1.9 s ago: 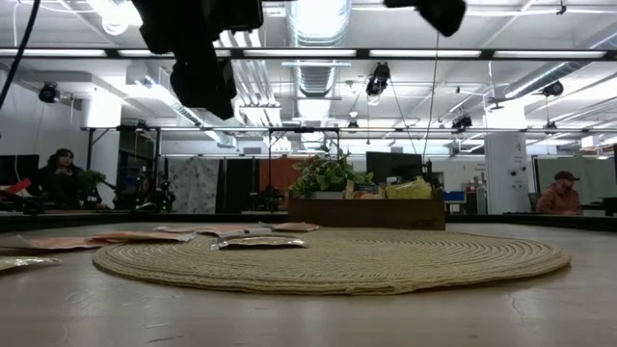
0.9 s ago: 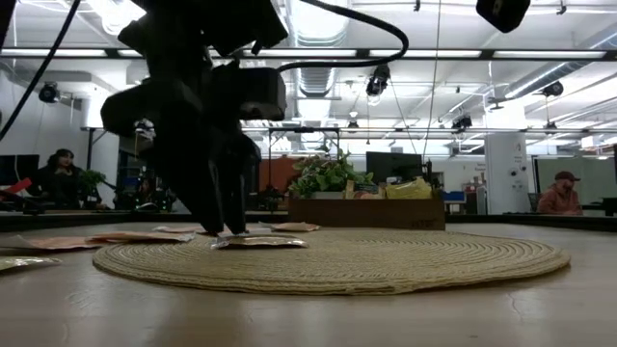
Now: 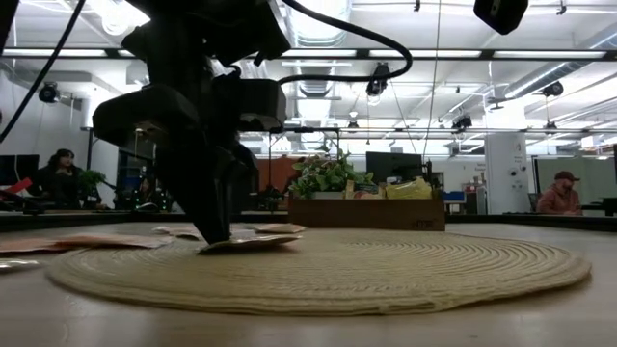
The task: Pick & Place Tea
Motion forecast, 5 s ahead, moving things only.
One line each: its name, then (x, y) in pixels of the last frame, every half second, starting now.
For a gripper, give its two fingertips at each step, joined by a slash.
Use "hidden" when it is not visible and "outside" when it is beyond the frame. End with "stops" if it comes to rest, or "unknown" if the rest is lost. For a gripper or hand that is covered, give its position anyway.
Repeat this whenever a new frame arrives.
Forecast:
orange foil tea packet: (251, 245) (257, 248) (257, 248) (257, 248) (257, 248) (257, 248) (257, 248) (257, 248) (257, 248) (257, 248) (268, 244)
robot's left gripper: (216, 247)/(215, 247) (244, 201)/(244, 201) (229, 165)/(229, 165) (232, 146)/(228, 138) (230, 162)/(214, 133) (237, 113)/(228, 75) (230, 30)/outside (188, 49)/(178, 14) (179, 31)/outside (178, 27)/outside (178, 24)/outside
robot's right gripper: outside outside outside outside outside outside/(403, 6) (366, 15)/(360, 43) (309, 57)/(304, 86) (267, 146)/(260, 159) (263, 221)/(254, 220) (291, 256)/(279, 250)

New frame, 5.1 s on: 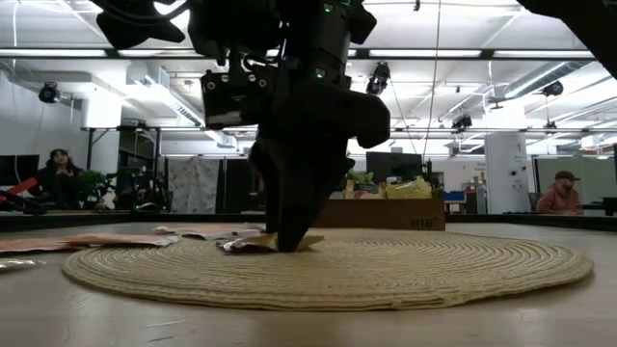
orange foil tea packet: (270, 243) (267, 223) (289, 106) hidden hidden hidden hidden hidden hidden hidden hidden
robot's left gripper: (178, 25)/outside (179, 24)/outside outside outside outside outside outside outside outside outside outside
robot's right gripper: (291, 257)/(279, 251) (279, 246)/(276, 245) (306, 133)/(304, 135) outside outside outside outside outside outside outside outside

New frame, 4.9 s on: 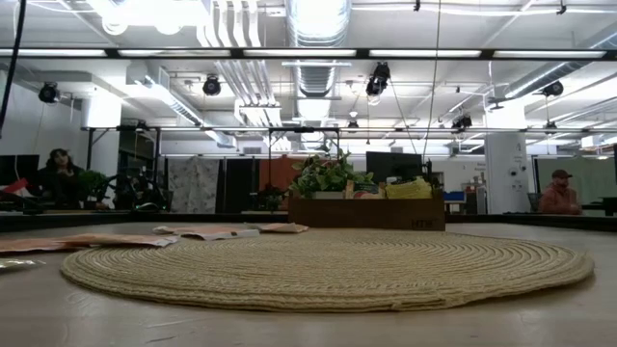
orange foil tea packet: hidden hidden (352, 76) (352, 98) (352, 134) (353, 170) (351, 179) (351, 180) (352, 186) stops
robot's left gripper: outside (306, 6)/(306, 6) (329, 47)/(329, 47) (349, 90)/(349, 90) (350, 141)/(350, 141) (345, 159)/(345, 159) (340, 162)/(340, 162) (338, 164)/(338, 164) (338, 167)/(338, 165) (336, 148)/(337, 145) (331, 96)/(331, 96)

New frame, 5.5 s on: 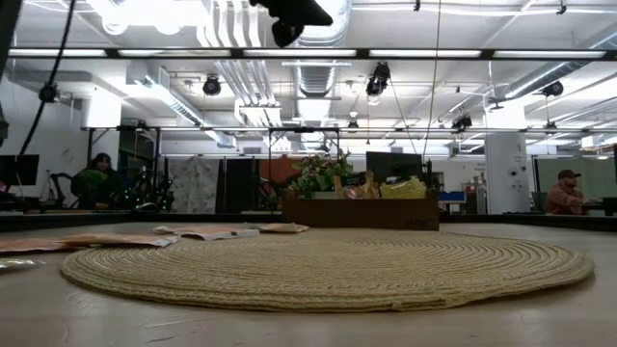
robot's left gripper: (326, 17)/(326, 17) outside outside outside outside outside outside outside outside outside outside
robot's right gripper: outside outside/(381, 6) (365, 53)/(365, 53) (355, 127)/(355, 127) (352, 158)/(352, 158) (357, 169)/(357, 169) (356, 164)/(356, 164) (362, 171)/(362, 171) (373, 174)/(373, 174) (358, 138)/(358, 138) (363, 26)/(363, 27)

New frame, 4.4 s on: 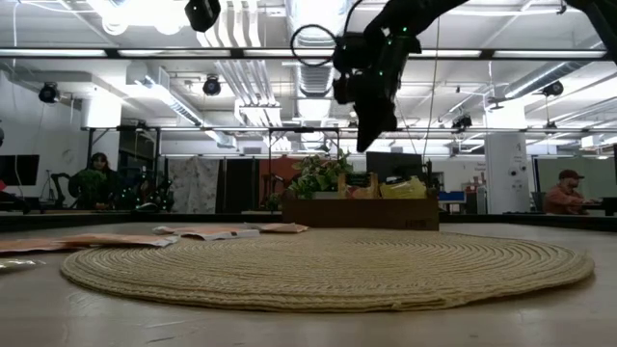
yellow foil tea packet: (8, 264) (8, 264) (8, 264) (8, 264) (8, 264) (8, 264) (8, 264) (8, 264) (7, 265) (3, 265) (2, 249)
robot's right gripper: (360, 152)/(360, 152) (362, 51)/(362, 51) outside outside outside outside outside outside outside outside outside

